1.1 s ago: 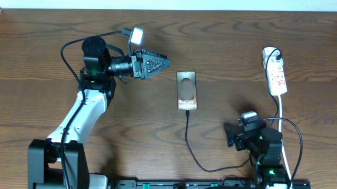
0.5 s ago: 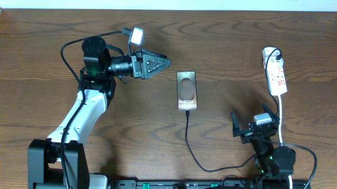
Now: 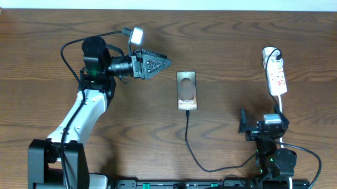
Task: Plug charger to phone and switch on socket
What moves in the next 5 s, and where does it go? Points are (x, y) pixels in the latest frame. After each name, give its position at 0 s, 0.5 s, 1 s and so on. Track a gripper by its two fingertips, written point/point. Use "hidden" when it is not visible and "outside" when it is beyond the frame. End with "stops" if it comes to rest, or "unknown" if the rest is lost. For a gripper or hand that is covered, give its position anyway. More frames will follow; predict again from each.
robot's left gripper: (166, 57)/(169, 62) (166, 57)/(169, 62) (166, 57)/(169, 62) (165, 58)/(169, 66) (143, 73)/(163, 90) (108, 79)/(134, 81) (83, 92)/(110, 96) (83, 100)/(107, 99) (89, 110)/(111, 104) (89, 108)/(117, 107) (89, 108)/(117, 107)

